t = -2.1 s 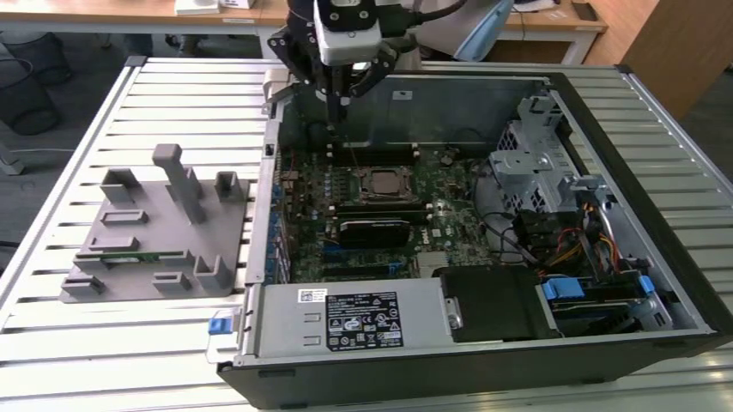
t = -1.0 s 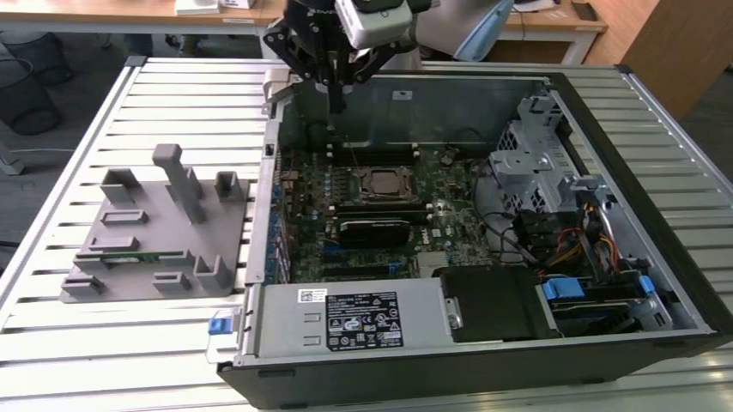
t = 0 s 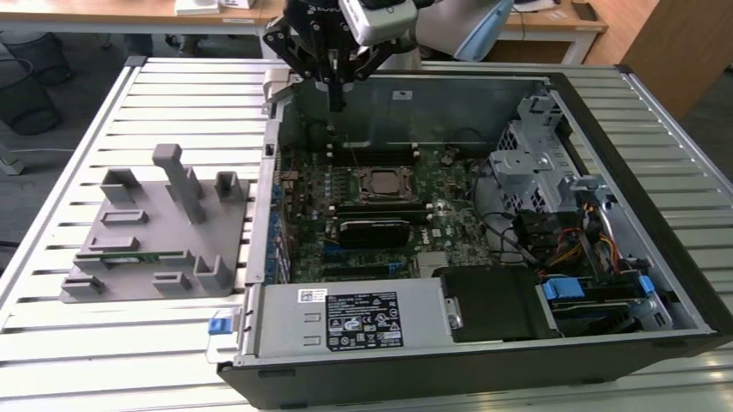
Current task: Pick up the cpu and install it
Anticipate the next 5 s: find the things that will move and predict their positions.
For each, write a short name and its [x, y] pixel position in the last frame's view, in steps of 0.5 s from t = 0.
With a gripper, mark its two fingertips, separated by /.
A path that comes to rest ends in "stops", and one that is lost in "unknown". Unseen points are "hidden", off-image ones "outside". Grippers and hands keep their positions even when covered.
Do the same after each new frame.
gripper: [338, 113]/[338, 113] [346, 115]/[345, 115] [346, 115]/[346, 115] [347, 117]/[346, 117] [348, 120]/[348, 120] [360, 119]/[359, 119] [366, 121]/[365, 121] [366, 126]/[366, 126] [367, 129]/[366, 129] [367, 133]/[366, 133] [367, 137]/[367, 137]

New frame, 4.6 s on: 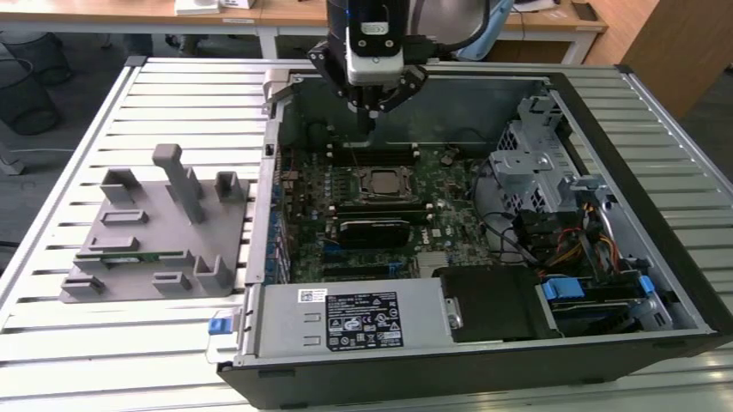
gripper: [367, 134]/[366, 134] [368, 137]/[367, 137] [373, 140]/[373, 140] [378, 142]/[378, 142] [379, 145]/[379, 144] [380, 148]/[380, 148] [380, 153]/[379, 153] [380, 156]/[379, 156] [379, 159]/[379, 158] stops

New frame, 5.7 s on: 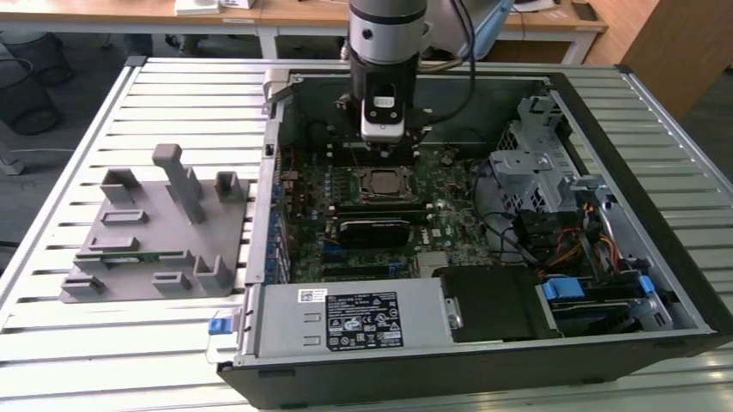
gripper: [378, 167]/[378, 167] [378, 169]/[377, 169] [377, 171]/[377, 171] [377, 175]/[376, 175] [376, 178]/[376, 178] [374, 181]/[374, 181] [373, 181]/[373, 180] [372, 182]/[372, 182] stops

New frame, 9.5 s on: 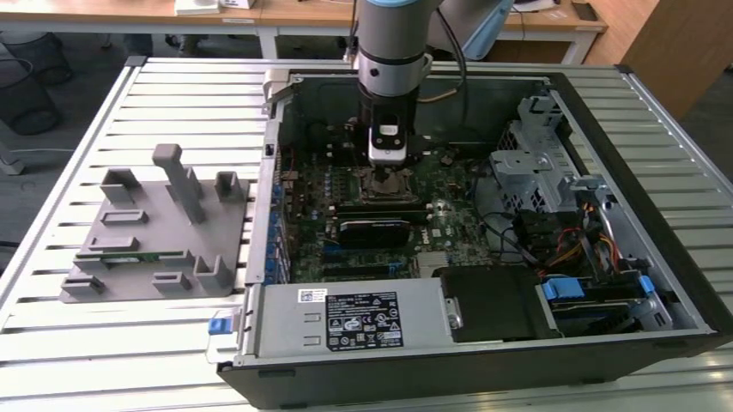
gripper: [382, 181]/[381, 181] [382, 175]/[382, 175] [383, 169]/[383, 169] [383, 167]/[383, 167] [383, 167]/[382, 167] [382, 167]/[382, 167] [382, 166]/[382, 166] [382, 166]/[381, 166] [374, 166]/[374, 166] [365, 166]/[365, 166] [365, 166]/[364, 166]

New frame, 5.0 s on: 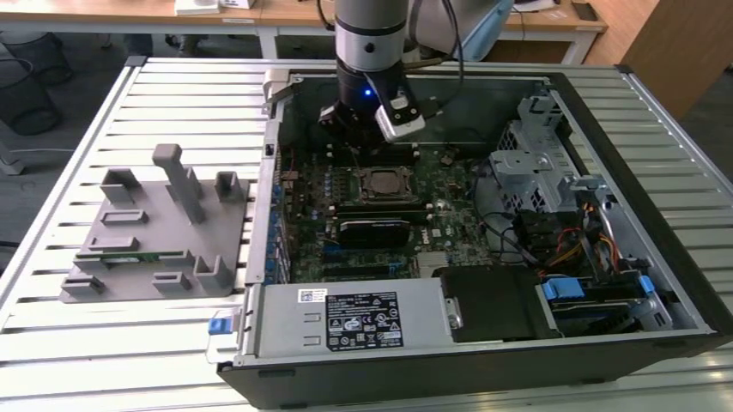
gripper: [365, 166]/[364, 166] [358, 166]/[358, 166] [353, 166]/[353, 166] [349, 165]/[349, 165] [348, 163]/[347, 163] [346, 159]/[345, 159] [343, 155]/[343, 155] [342, 153]/[342, 153] [342, 150]/[341, 150] [342, 148]/[342, 148] [350, 148]/[349, 148]

